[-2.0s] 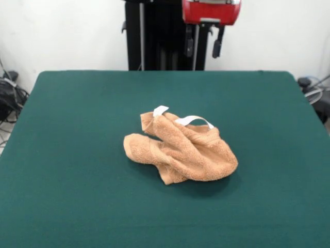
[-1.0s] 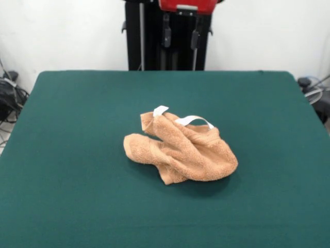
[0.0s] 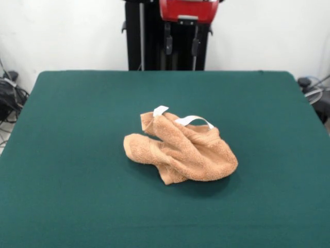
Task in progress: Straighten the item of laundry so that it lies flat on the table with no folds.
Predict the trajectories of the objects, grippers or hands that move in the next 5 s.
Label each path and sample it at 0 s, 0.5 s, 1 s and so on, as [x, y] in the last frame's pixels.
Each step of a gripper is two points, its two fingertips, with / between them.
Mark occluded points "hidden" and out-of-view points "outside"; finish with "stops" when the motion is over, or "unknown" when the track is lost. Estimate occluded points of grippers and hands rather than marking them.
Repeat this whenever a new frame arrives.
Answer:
gripper: [194, 54]/[173, 53] [189, 59]/[170, 59] [191, 62]/[172, 62] [192, 70]/[173, 70] [191, 74]/[173, 74] [192, 78]/[174, 78] [193, 84]/[176, 85] [195, 90]/[178, 90] [196, 92]/[180, 93] [197, 91]/[181, 93] [198, 93]/[183, 95]

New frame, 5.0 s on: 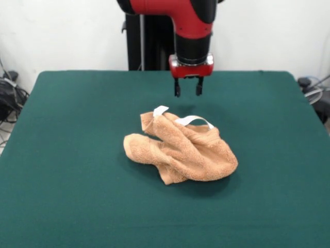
gripper: [198, 94]/[183, 95] [199, 97]/[184, 99] [201, 98]/[186, 100] [201, 99]/[187, 101] [201, 99]/[187, 101] [201, 99]/[186, 101] [201, 99]/[187, 101] [203, 99]/[189, 101] [206, 98]/[192, 101] stops

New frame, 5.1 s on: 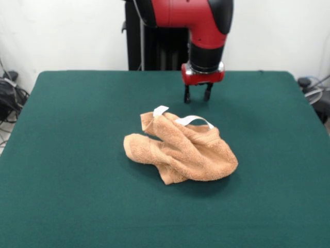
gripper: [205, 99]/[191, 101] [205, 99]/[191, 101] [205, 99]/[191, 102] [205, 99]/[191, 102] [204, 99]/[190, 101] [205, 105]/[190, 107] [208, 100]/[193, 102] [209, 93]/[194, 95] [206, 83]/[191, 85] [201, 78]/[185, 79] [200, 77]/[185, 78]

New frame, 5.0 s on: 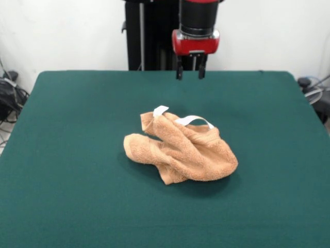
gripper: [200, 77]/[185, 78] [201, 77]/[185, 78] [201, 77]/[185, 79] [200, 79]/[184, 80] [198, 79]/[182, 80] [195, 82]/[179, 83] [194, 85]/[177, 86] [194, 87]/[177, 88] [193, 89]/[176, 90] [192, 94]/[174, 94] [192, 98]/[173, 98]

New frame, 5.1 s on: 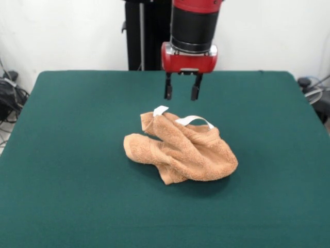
gripper: [193, 99]/[174, 99] [202, 96]/[183, 96] [207, 67]/[186, 67] [204, 27]/[181, 26] [195, 45]/[173, 44] [192, 76]/[171, 75] [191, 81]/[171, 80] [190, 87]/[171, 86] [192, 95]/[173, 95] [194, 106]/[175, 105] [189, 104]/[168, 104]

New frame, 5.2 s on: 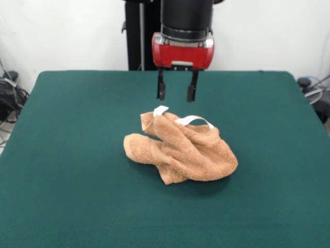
gripper: [189, 99]/[167, 98] [185, 95]/[161, 94] [189, 106]/[165, 105] [190, 120]/[167, 119] [190, 122]/[168, 122] [188, 123]/[166, 122] [182, 131]/[160, 130] [180, 137]/[158, 136] [178, 135]/[157, 134] [176, 130]/[156, 130] [178, 126]/[158, 125]

